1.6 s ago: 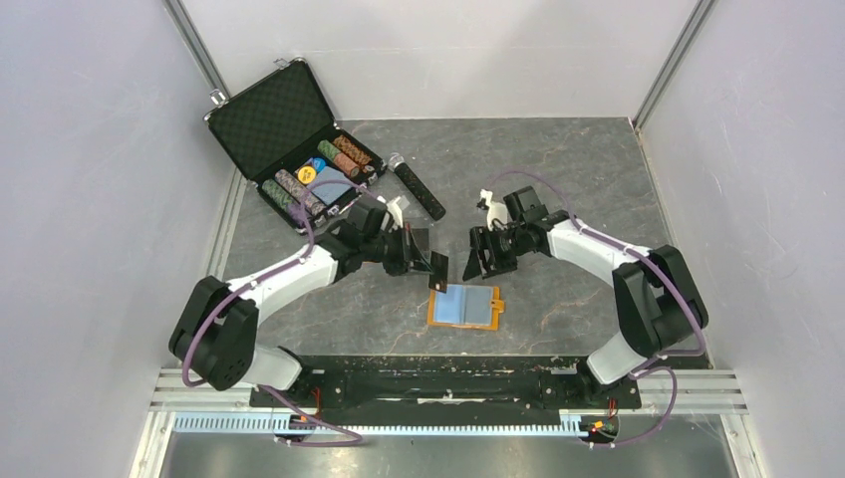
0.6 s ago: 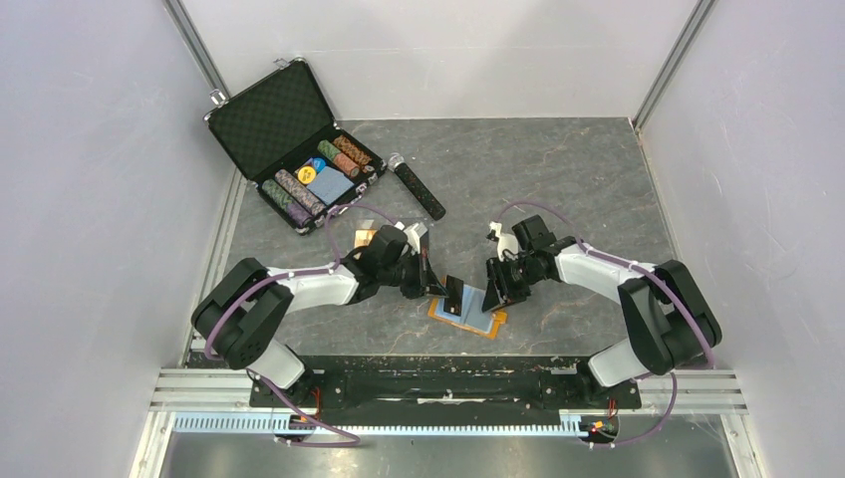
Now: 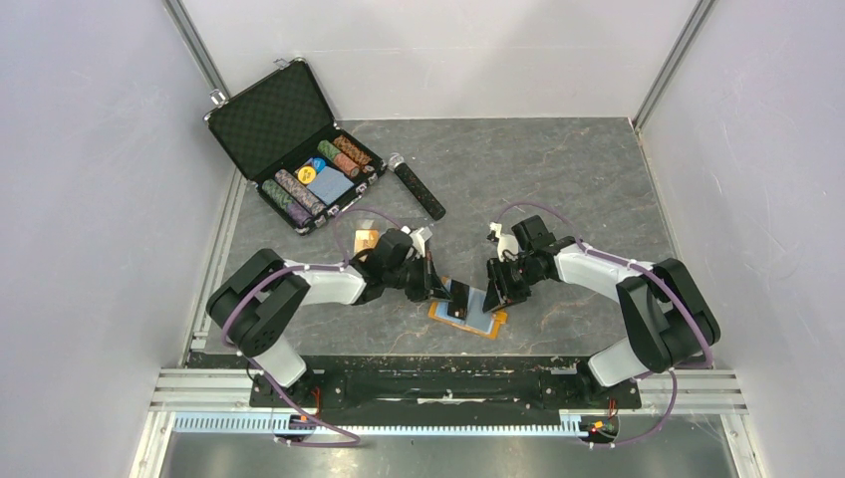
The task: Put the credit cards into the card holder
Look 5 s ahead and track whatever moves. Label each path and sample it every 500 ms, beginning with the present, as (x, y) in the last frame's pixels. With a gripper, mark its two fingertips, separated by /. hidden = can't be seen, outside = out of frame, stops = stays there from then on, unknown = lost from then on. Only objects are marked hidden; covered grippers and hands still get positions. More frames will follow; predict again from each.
robot's right gripper: (484, 309)/(491, 308) (484, 309)/(491, 308) (484, 309)/(491, 308) (484, 309)/(491, 308) (484, 309)/(491, 308) (481, 304)/(498, 301) (496, 296)/(516, 296) (495, 306)/(509, 307) stops

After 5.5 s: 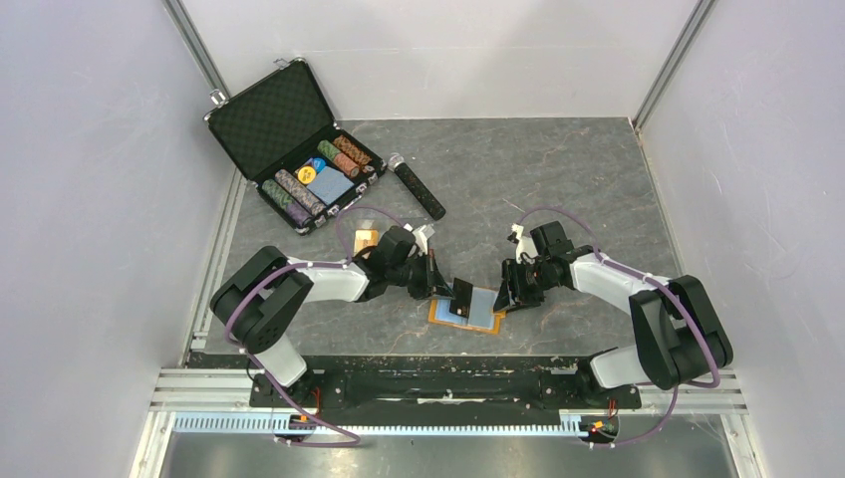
black credit card: (461, 298) (459, 301) (459, 304) (461, 308) (462, 311) (468, 313) (475, 315) stops
robot's left gripper: (454, 295)/(454, 295) (457, 300)/(457, 300) (451, 301)/(451, 301) (454, 307)/(454, 307) (455, 309)/(455, 309) (466, 308)/(466, 308) (470, 316)/(474, 316) (460, 306)/(485, 309) (446, 264)/(474, 264) (366, 228)/(388, 215) (344, 244)/(362, 239)
robot's right gripper: (494, 309)/(504, 309) (495, 310)/(503, 310) (495, 311)/(502, 311) (494, 312)/(501, 312) (495, 312)/(500, 312) (495, 312)/(500, 313) (495, 312)/(500, 313) (495, 310)/(500, 310) (490, 287)/(502, 287) (480, 264)/(497, 264) (479, 260)/(495, 260)

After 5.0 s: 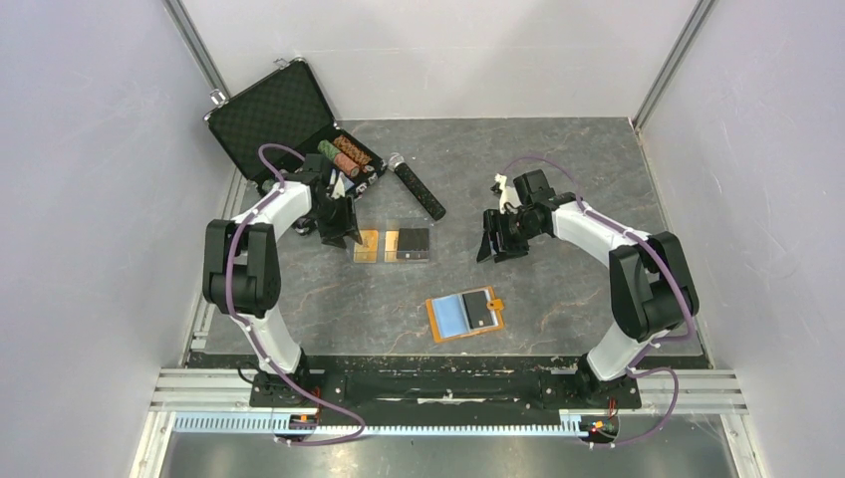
gold credit card: (366, 246) (394, 249) (434, 255) (446, 257) (448, 257) (446, 257) (446, 257) (446, 256) (448, 257) stops
clear plastic card tray: (391, 246) (419, 246) (461, 254) (472, 253) (475, 251) stops
robot's left gripper: (347, 246)/(361, 242) (379, 250)/(380, 250) (424, 258)/(432, 256) (434, 265)/(439, 263) (432, 264)/(440, 261) (436, 262)/(436, 262) stops
robot's right gripper: (479, 259)/(494, 259) (475, 243)/(487, 243) (458, 242)/(469, 242) (450, 253)/(461, 253) (453, 256)/(463, 255) (456, 258)/(456, 258) (456, 258)/(456, 258) (453, 254)/(453, 254) (446, 256)/(450, 255) (442, 255)/(449, 253) (444, 258)/(465, 253)

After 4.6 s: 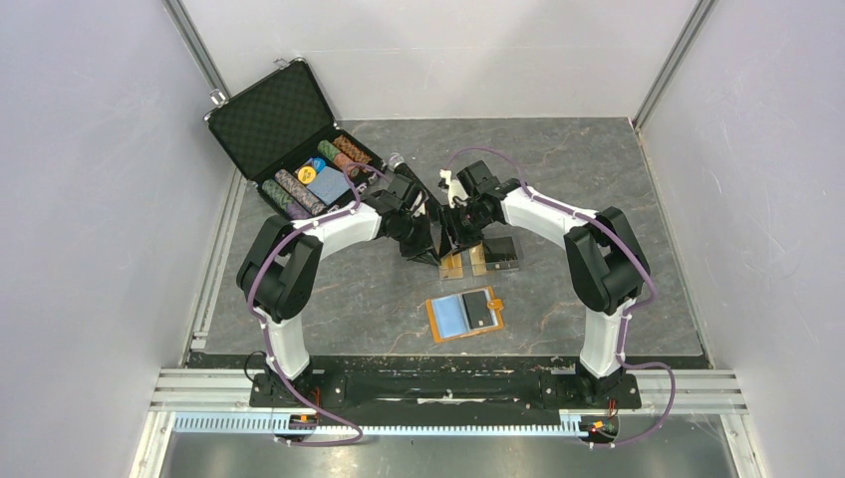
gold credit card: (452, 260) (452, 260) (451, 260) (450, 259) (449, 258) (450, 257) (453, 256) (445, 251) (434, 235) (442, 240) (460, 278)
clear plastic card tray: (479, 255) (479, 255) (479, 255) (479, 255) (479, 255) (479, 255) (479, 255) (469, 253) (451, 247) (442, 242) (442, 240)
robot's left gripper: (439, 263)/(439, 263) (439, 263)/(439, 263) (439, 263)/(439, 263) (439, 263)/(439, 263) (439, 263)/(439, 263) (439, 263)/(439, 263) (439, 263)/(439, 263) (434, 261)/(434, 261) (406, 251)/(406, 251) (385, 241)/(391, 239) (401, 306)/(406, 305)
robot's right gripper: (441, 255)/(449, 253) (448, 260)/(470, 254) (455, 265)/(465, 262) (461, 263)/(461, 263) (460, 261)/(460, 261) (451, 260)/(455, 259) (441, 257)/(441, 257) (443, 257)/(443, 257) (436, 234)/(436, 234) (447, 234)/(447, 234) (467, 281)/(467, 281)

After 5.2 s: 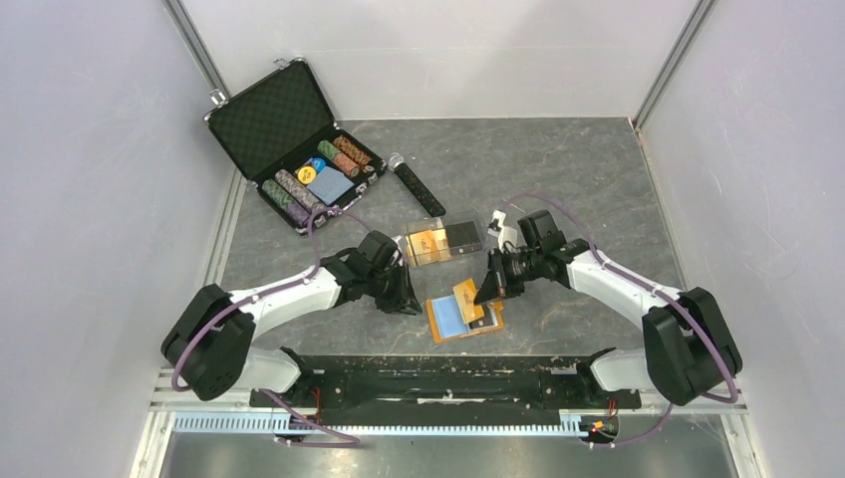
gold credit card: (469, 301) (469, 305) (471, 306) (479, 304) (476, 303) (474, 308) (475, 310) (477, 309) (469, 318) (458, 319) (457, 317)
robot's left gripper: (417, 311)/(420, 310) (432, 318)/(435, 318) (438, 316)/(439, 316) (438, 316)/(439, 316) (438, 317)/(439, 317) (439, 317)/(439, 317) (439, 317)/(439, 317) (440, 318)/(440, 318) (440, 318)/(440, 318) (440, 318)/(440, 318) (433, 316)/(438, 315)
robot's right gripper: (475, 301)/(475, 301) (476, 307)/(476, 307) (477, 307)/(477, 307) (485, 305)/(485, 305) (481, 304)/(481, 304) (480, 310)/(480, 310) (480, 312)/(480, 312) (483, 309)/(483, 309) (476, 322)/(476, 322) (464, 322)/(464, 322) (455, 313)/(465, 316)

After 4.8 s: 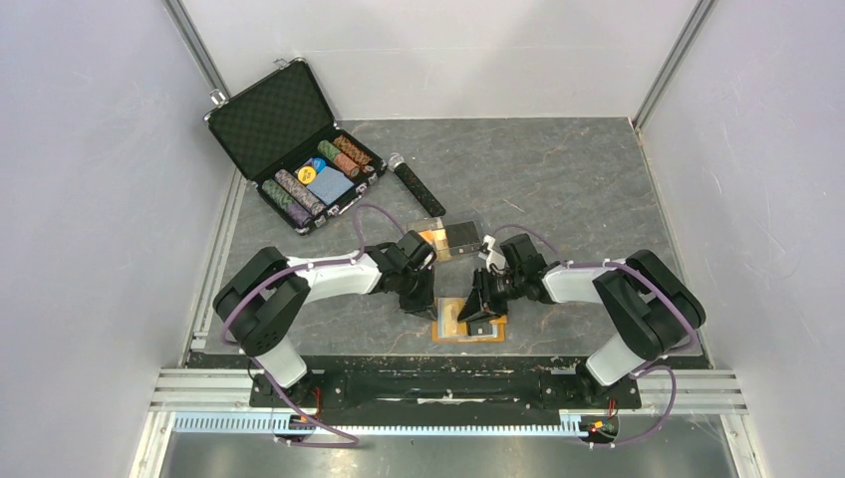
black credit card: (481, 318) (488, 308) (491, 305) (490, 305) (490, 304) (490, 301) (491, 301) (492, 301) (489, 304) (467, 298) (465, 294)
orange card holder with blue sleeves: (469, 320) (477, 313) (479, 310) (478, 310) (478, 308) (479, 305) (479, 305) (479, 305) (476, 306) (454, 300) (450, 296)
gold credit card: (454, 318) (464, 313) (466, 311) (466, 310) (467, 308) (467, 304) (469, 304) (470, 304) (468, 303) (450, 299) hidden
robot's left gripper: (437, 317)/(437, 317) (430, 310)/(444, 308) (433, 314)/(448, 310) (441, 311)/(457, 306) (448, 301)/(459, 297) (443, 295)/(456, 292) (453, 299)/(463, 296) (449, 301)/(461, 298) (463, 295)/(463, 295) (447, 290)/(447, 290) (442, 280)/(443, 280)
robot's right gripper: (458, 319)/(462, 320) (457, 307)/(476, 307) (471, 309)/(475, 308) (474, 315)/(474, 315) (471, 314)/(472, 314) (465, 299)/(473, 298) (473, 302)/(476, 301) (476, 305)/(476, 305) (473, 305)/(473, 305) (470, 293)/(471, 293) (482, 297)/(483, 297)

